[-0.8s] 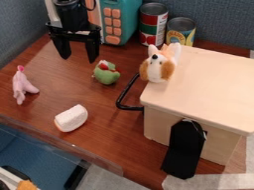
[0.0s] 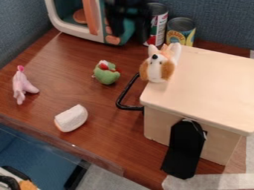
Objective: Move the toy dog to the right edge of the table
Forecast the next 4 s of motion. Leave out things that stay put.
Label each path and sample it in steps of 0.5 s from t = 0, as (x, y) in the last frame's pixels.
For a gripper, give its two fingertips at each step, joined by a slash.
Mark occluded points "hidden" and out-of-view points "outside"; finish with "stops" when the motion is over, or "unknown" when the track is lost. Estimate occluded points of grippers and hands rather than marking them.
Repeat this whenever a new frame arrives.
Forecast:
white and brown plush dog: (160, 64) (160, 64) (160, 64) (157, 62) (146, 53) (102, 32) (62, 28) (40, 36) (41, 48)
black robot gripper: (118, 36)/(143, 42) (138, 32)/(163, 41) (158, 27)/(184, 39) (158, 50)/(178, 63) (149, 51)/(162, 60) (103, 25)/(114, 31) (62, 22)/(72, 25) (39, 31)/(48, 34) (35, 40)/(49, 43)

